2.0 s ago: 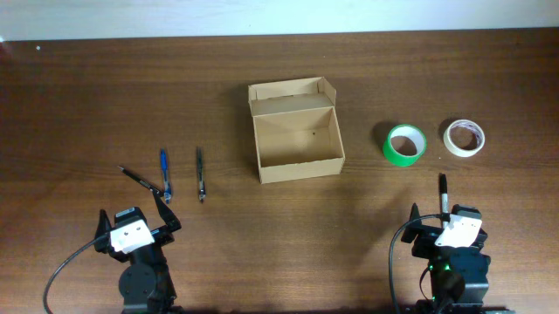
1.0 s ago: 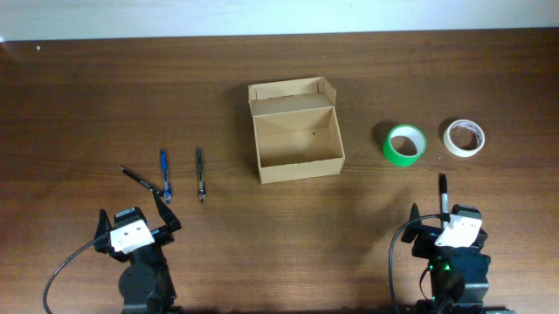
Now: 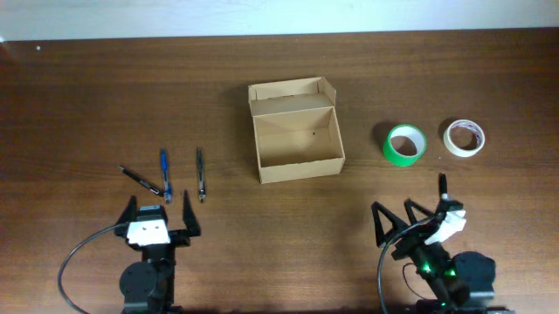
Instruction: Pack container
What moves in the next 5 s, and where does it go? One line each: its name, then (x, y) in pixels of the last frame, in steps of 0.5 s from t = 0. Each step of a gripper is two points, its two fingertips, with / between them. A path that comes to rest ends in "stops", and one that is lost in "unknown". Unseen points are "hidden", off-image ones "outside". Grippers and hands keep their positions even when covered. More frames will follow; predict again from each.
green tape roll: (404, 145) (404, 145) (404, 145) (405, 144) (408, 128) (406, 114) (327, 121) (283, 137) (281, 140) (285, 146) (285, 146)
robot's left gripper: (136, 197)/(184, 192) (136, 181)/(186, 180) (121, 111)/(168, 108) (132, 121)/(176, 118) stops
robot's right gripper: (377, 205)/(405, 201) (388, 144)/(427, 147) (411, 99)/(449, 116) (402, 138)/(431, 151) (414, 157)/(423, 161) (424, 110)/(424, 110) (306, 110)/(306, 110) (298, 132)/(299, 132) (293, 137)/(296, 136) (290, 96)/(308, 89) (536, 63)/outside

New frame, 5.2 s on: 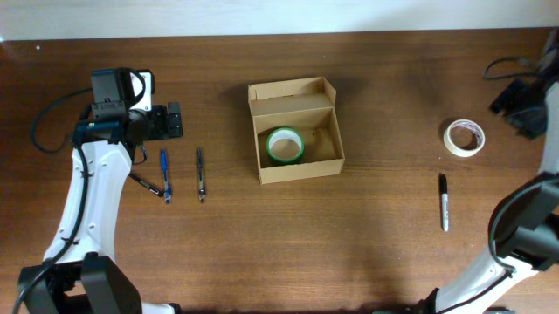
white tape roll: (464, 138) (463, 138) (461, 140) (463, 87) (322, 121) (279, 137) stops
robot's right gripper: (497, 113)/(517, 129) (466, 148)/(484, 164) (470, 160)/(470, 160) (482, 94)/(483, 94) (306, 107)/(306, 106) (292, 130)/(292, 130) (288, 118)/(305, 108) (448, 129)/(474, 134) (420, 189)/(445, 196) (432, 197)/(457, 205) (429, 204)/(442, 208)

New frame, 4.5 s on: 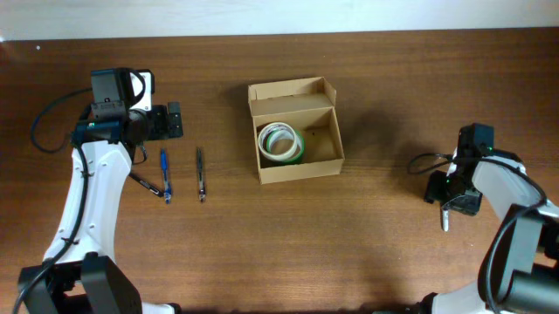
black and white marker: (444, 201) (440, 201) (432, 188) hidden hidden hidden hidden hidden hidden hidden hidden
robot's left gripper: (132, 121)/(176, 118) (132, 121)/(176, 118) (132, 121)/(176, 118) (132, 121)/(176, 118) (132, 121)/(176, 118) (132, 121)/(176, 118) (132, 121)/(176, 118) (132, 119)/(176, 116) (117, 113)/(166, 111) (106, 160)/(132, 137) (137, 194)/(154, 176)
robot's right gripper: (431, 199)/(455, 207) (429, 204)/(441, 208) (427, 203)/(428, 204) (406, 79)/(406, 79) (311, 127)/(311, 126) (302, 143)/(302, 143) (300, 158)/(299, 154) (298, 132)/(304, 107) (469, 80)/(522, 86) (483, 83)/(531, 98) (483, 83)/(531, 98)

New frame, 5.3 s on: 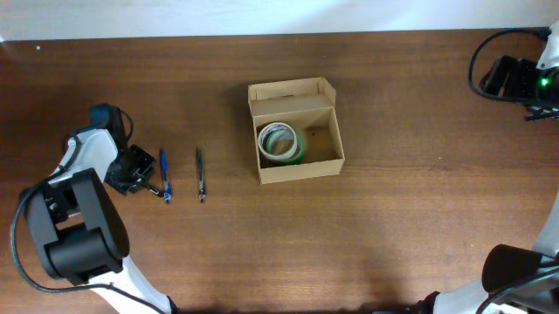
black pen: (141, 181) (135, 144) hidden (303, 135) (304, 140) (306, 150) hidden hidden hidden hidden hidden
robot's left gripper: (141, 188)/(147, 180) (140, 168)/(141, 167) (221, 50)/(221, 50) (301, 129)/(301, 130) (299, 143)/(299, 143) (304, 153)/(304, 153) (298, 159)/(299, 165) (244, 76)/(264, 101) (147, 162)/(172, 158) (158, 173)/(181, 169) (160, 176)/(174, 173)

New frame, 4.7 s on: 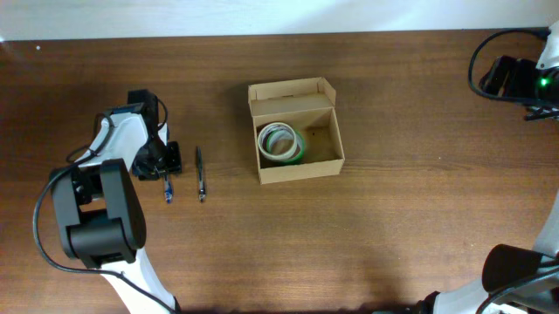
blue pen: (165, 176) (165, 176) (148, 135) (247, 85) (299, 147) hidden hidden hidden hidden hidden hidden
robot's left gripper: (157, 178)/(176, 174) (167, 173)/(167, 173) (150, 129)/(151, 129) (259, 87)/(259, 87) (302, 147)/(302, 148) (302, 153)/(303, 157) (283, 92)/(293, 114) (126, 136)/(151, 131) (187, 155)/(205, 154) (194, 160)/(210, 159) (195, 168)/(210, 167)

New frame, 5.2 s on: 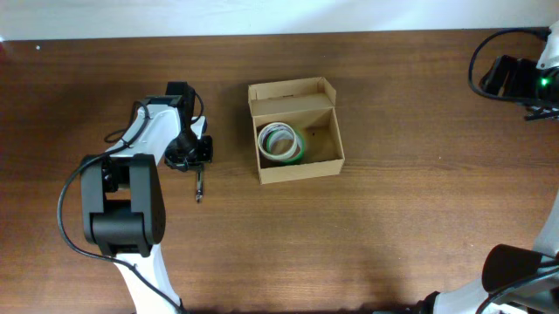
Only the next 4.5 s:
dark grey pen: (200, 174) (181, 114) (249, 81) (294, 136) (305, 152) (306, 154) (306, 161) stops
robot's left gripper: (200, 169)/(201, 169) (184, 112)/(184, 112) (263, 72)/(263, 72) (310, 140)/(310, 140) (314, 151)/(314, 151) (314, 149)/(315, 153) (302, 140)/(307, 154) (141, 50)/(161, 55) (186, 89)/(186, 89) (230, 111)/(230, 111)
robot's right gripper: (482, 83)/(530, 98) (482, 83)/(531, 98) (482, 83)/(531, 98) (482, 83)/(530, 98) (482, 83)/(530, 98) (482, 83)/(530, 98) (482, 83)/(530, 98) (482, 76)/(527, 91) (430, 98)/(431, 98) (365, 113)/(365, 113)

